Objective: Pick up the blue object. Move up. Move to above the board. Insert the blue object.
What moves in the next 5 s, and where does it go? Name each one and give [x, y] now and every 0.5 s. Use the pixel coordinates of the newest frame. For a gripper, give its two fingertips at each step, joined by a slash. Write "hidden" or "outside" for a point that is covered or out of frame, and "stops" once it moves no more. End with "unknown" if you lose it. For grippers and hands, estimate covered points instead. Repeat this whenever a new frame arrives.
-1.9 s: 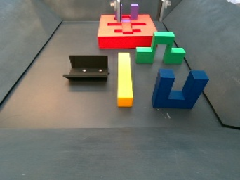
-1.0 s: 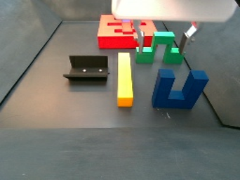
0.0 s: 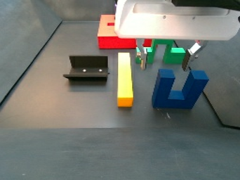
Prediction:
blue U-shaped block: [179, 89] [179, 89] [179, 89] [179, 89] [180, 87] [179, 86] [179, 85] [180, 79] [196, 36] [199, 5] hidden
gripper: [143, 67]/[181, 68] [141, 72]/[178, 73] [142, 78]/[178, 78] [142, 84]/[177, 84] [153, 85]/[169, 85] [154, 83]/[170, 84] [155, 80]/[170, 81] [153, 76]/[169, 77] [160, 43]/[179, 43] outside outside

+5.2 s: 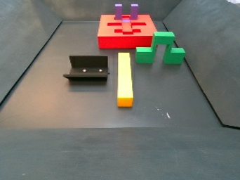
blue U-shaped block: hidden hidden hidden hidden [126, 0] [126, 1] [125, 5] [125, 10] [126, 10] [126, 13] [127, 16]
gripper: outside outside outside outside outside outside [108, 0]/[119, 1] [108, 5]/[119, 6] [109, 6]/[119, 6] [110, 10]/[120, 10] [110, 13]/[120, 12]

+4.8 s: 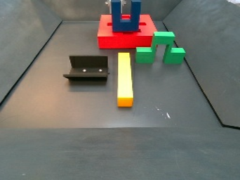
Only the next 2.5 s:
blue U-shaped block: [126, 15] [128, 16] [130, 17] [130, 17] [129, 18] [128, 20]
gripper: [110, 12]/[120, 12] [113, 13]/[123, 13] [114, 14]/[124, 13] [114, 14]/[124, 14] [113, 14]/[123, 14] [112, 17]/[122, 17]

